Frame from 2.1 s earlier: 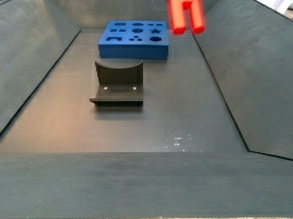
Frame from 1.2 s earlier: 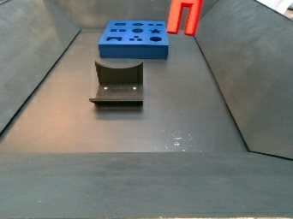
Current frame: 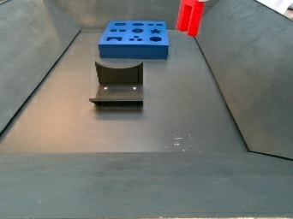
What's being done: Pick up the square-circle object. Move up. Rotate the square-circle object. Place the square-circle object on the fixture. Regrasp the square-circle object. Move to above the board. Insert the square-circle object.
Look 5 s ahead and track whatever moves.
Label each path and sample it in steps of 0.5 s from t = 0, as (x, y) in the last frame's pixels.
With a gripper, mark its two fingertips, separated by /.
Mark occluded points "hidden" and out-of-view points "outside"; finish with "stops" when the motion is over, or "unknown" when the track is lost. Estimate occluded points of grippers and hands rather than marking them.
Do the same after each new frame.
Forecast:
red square-circle object: (191, 14) (191, 15) (191, 16) (191, 14) (191, 13) (192, 13) (192, 13) (189, 32) (184, 57) (181, 70) (181, 72)
gripper: outside outside outside outside outside outside outside (196, 29)/(179, 29) (191, 55)/(175, 55) (187, 70)/(173, 70) (193, 70)/(167, 70)

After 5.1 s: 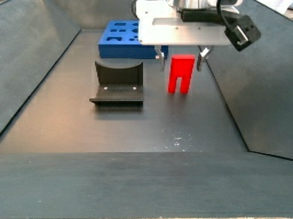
gripper: (196, 69)/(164, 69) (200, 51)/(165, 50) (202, 41)/(168, 44) (198, 40)/(171, 48) (192, 38)/(176, 50) (186, 37)/(183, 51) (180, 37)/(190, 52) (175, 37)/(196, 51) (171, 39)/(201, 49) (168, 41)/(203, 47) (167, 43)/(203, 44)

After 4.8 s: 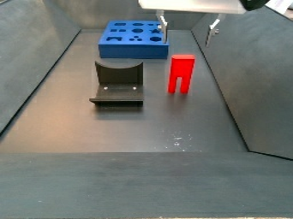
red square-circle object: (181, 72) (181, 72) (181, 72) (183, 63) (187, 38) (190, 14) hidden hidden hidden hidden hidden
gripper: (167, 42)/(203, 45) (167, 46)/(203, 47) (166, 67)/(198, 66) (174, 65)/(189, 65) (177, 38)/(193, 38) (181, 8)/(198, 9) outside outside outside outside outside

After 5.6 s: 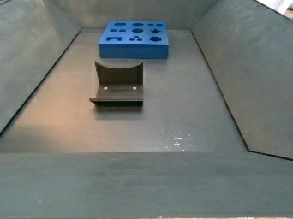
red square-circle object: hidden hidden hidden hidden hidden hidden (164, 1) (162, 2) (160, 3) stops

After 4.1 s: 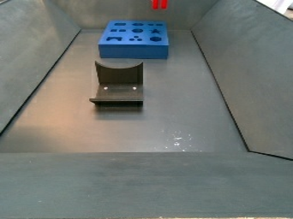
red square-circle object: (160, 3) (159, 4) (158, 4) (157, 4) (155, 2) (152, 3) (151, 5) (154, 7) (155, 8) (157, 9) (158, 10)
gripper: outside outside outside outside outside outside outside outside (151, 2)/(160, 3) (152, 2)/(162, 3) (153, 5)/(163, 6)

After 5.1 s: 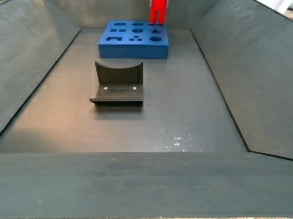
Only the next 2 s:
gripper: (153, 6)/(163, 6) (151, 6)/(161, 7) (151, 7)/(161, 7) (151, 8)/(160, 8) (152, 15)/(162, 15)

